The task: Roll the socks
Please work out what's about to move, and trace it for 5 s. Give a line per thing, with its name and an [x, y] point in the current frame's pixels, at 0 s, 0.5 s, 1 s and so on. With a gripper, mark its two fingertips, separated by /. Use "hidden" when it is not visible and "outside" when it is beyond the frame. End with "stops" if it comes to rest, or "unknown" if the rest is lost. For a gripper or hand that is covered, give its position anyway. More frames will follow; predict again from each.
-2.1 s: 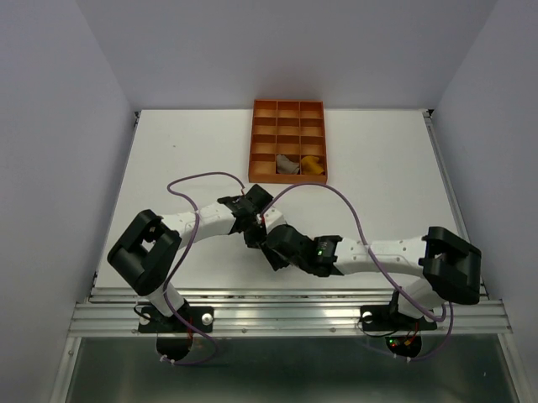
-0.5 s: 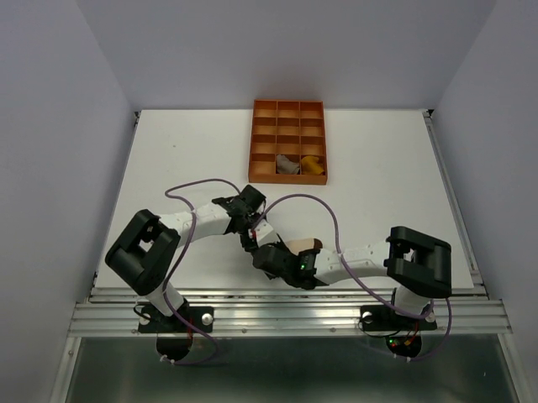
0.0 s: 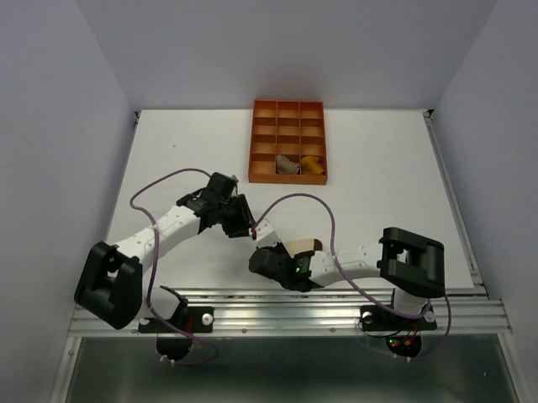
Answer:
beige and brown socks: [288, 250] [277, 249] [267, 253] [258, 257] [251, 259] [257, 256] [257, 256] [257, 256] [261, 256] [274, 264] [275, 265]
robot's left gripper: [251, 234]/[259, 230] [234, 216]/[242, 211] [267, 224]/[273, 222] [264, 235]/[269, 233] [264, 222]/[269, 221] [269, 221]/[274, 220] [287, 239]/[291, 239] [281, 233]/[281, 233] [275, 228]/[275, 228] [257, 215]/[257, 215] [249, 257]/[260, 253]
robot's right gripper: [271, 258]/[271, 258] [255, 268]/[256, 266] [241, 283]/[241, 281] [241, 283]/[241, 281] [249, 276]/[250, 275] [253, 280]/[253, 279] [253, 280]/[254, 279] [254, 279]/[254, 278] [256, 277]/[256, 276] [266, 270]/[267, 269] [267, 266]/[268, 266]

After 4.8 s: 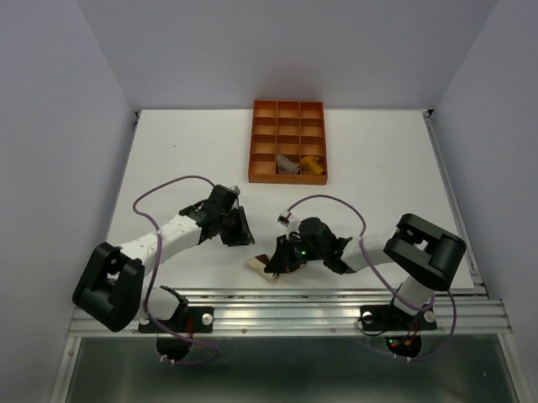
beige and brown socks: [275, 265] [275, 265] [276, 264] [276, 265] [277, 265] [275, 258] [273, 250] [272, 244] [272, 242] stops
robot's left gripper: [249, 243]/[254, 241] [252, 260]/[271, 253] [249, 267]/[267, 258] [258, 262]/[258, 262] [257, 261]/[257, 261] [256, 258]/[257, 257] [257, 255]/[258, 255] [251, 253]/[253, 253] [256, 248]/[258, 247] [254, 248]/[256, 247] [251, 250]/[253, 249]
robot's right gripper: [266, 268]/[267, 268] [267, 265]/[268, 265] [266, 267]/[267, 266] [260, 270]/[261, 270] [261, 272]/[271, 263] [295, 266]/[310, 264] [301, 255]/[301, 255] [291, 223]/[291, 223] [281, 220]/[281, 220] [278, 216]/[285, 211] [261, 257]/[267, 246]

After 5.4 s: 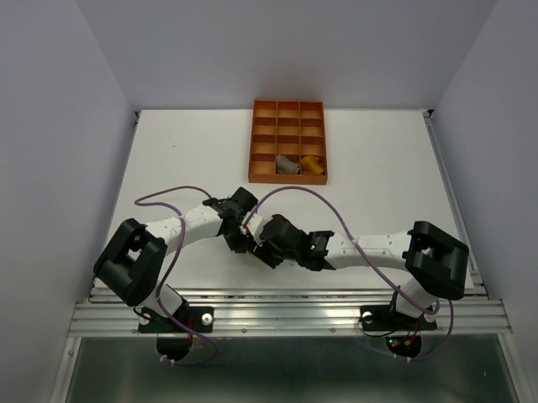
robot's left gripper: [248, 252]/[250, 251] [246, 252]/[249, 251] [247, 253]/[249, 252] [247, 253]/[249, 252] [243, 249]/[252, 244] [247, 237]/[257, 232] [254, 248]/[268, 244] [252, 248]/[265, 243] [252, 246]/[265, 240] [264, 240]/[264, 240] [265, 238]/[265, 238]
robot's right gripper: [258, 256]/[265, 244] [253, 258]/[260, 246] [254, 261]/[261, 250] [258, 261]/[260, 257] [261, 258]/[262, 257] [270, 249]/[271, 248] [270, 247]/[271, 247] [270, 248]/[271, 248] [270, 248]/[271, 248] [270, 248]/[271, 248] [277, 248]/[285, 244]

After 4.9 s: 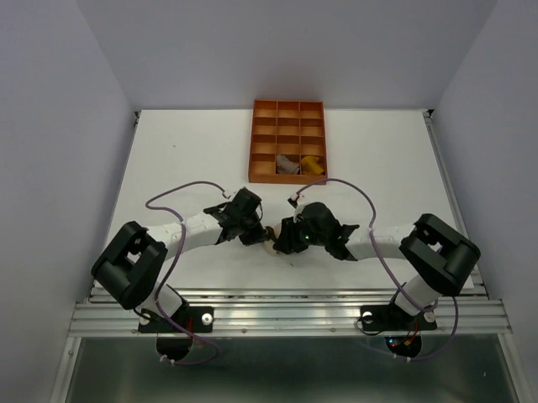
beige and brown socks: [278, 238] [274, 236] [272, 240] [270, 244] [269, 245] [270, 246] [271, 245] [272, 243] [273, 239] [286, 239] [296, 238]
robot's left gripper: [266, 238]/[266, 238] [254, 240]/[254, 240] [253, 241]/[253, 241] [251, 246]/[251, 246] [252, 250]/[252, 250] [254, 251]/[254, 251] [255, 250]/[255, 250] [256, 248]/[257, 248] [256, 211]/[264, 208] [252, 200]/[260, 196] [280, 222]/[288, 220]
robot's right gripper: [273, 247]/[280, 244] [291, 239]/[296, 237] [274, 242]/[280, 236] [261, 263]/[268, 253] [245, 262]/[253, 249] [249, 264]/[257, 252] [254, 260]/[261, 251] [256, 258]/[260, 255] [264, 253]/[268, 250] [285, 244]/[288, 244] [295, 242]/[297, 243]

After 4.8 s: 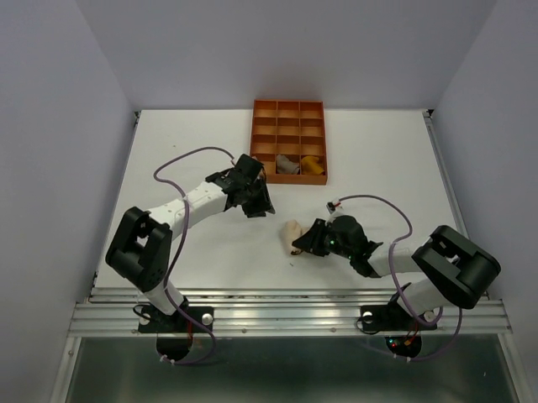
beige and brown socks: [295, 238] [297, 238] [298, 238] [300, 238] [301, 238] [303, 238] [305, 239] [306, 240] [308, 240] [305, 235] [303, 234]
robot's left gripper: [267, 214]/[274, 212] [288, 226]/[296, 224] [288, 230]/[296, 229] [291, 231]/[297, 231] [292, 231]/[297, 232] [292, 232]/[297, 232] [292, 233]/[297, 233] [293, 234]/[298, 234] [293, 232]/[298, 233] [281, 208]/[288, 207] [264, 208]/[272, 207]
robot's right gripper: [294, 243]/[297, 243] [295, 242]/[297, 243] [295, 242]/[297, 243] [298, 242]/[303, 242] [293, 247]/[302, 243] [285, 253]/[295, 244] [285, 250]/[296, 241] [286, 250]/[295, 243] [295, 245]/[295, 245] [300, 242]/[300, 242] [297, 240]/[297, 240]

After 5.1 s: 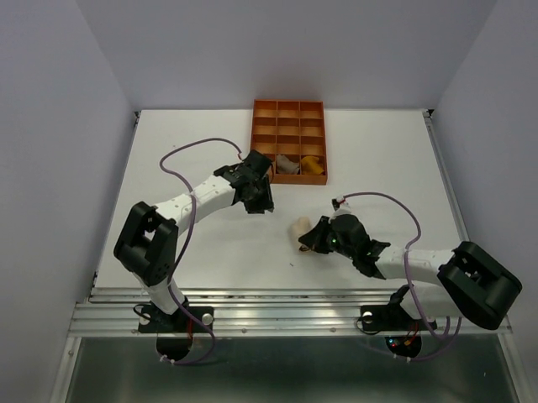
beige and brown socks: [303, 234] [312, 238] [315, 239] [316, 239] [317, 239] [314, 239] [300, 239] [281, 243] [278, 243] hidden hidden
robot's left gripper: [265, 211]/[272, 210] [274, 217]/[281, 216] [294, 226]/[302, 225] [300, 228]/[309, 228] [307, 232]/[316, 231] [311, 231]/[311, 231] [289, 230]/[289, 230] [272, 234]/[272, 234] [270, 237]/[270, 237] stops
robot's right gripper: [298, 239]/[298, 239] [310, 243]/[310, 243] [314, 241]/[314, 241] [315, 241]/[315, 241] [318, 242]/[318, 242] [316, 239]/[319, 242] [308, 235]/[318, 234] [276, 255]/[289, 245] [267, 255]/[280, 242] [263, 254]/[275, 243] [269, 253]/[279, 246]

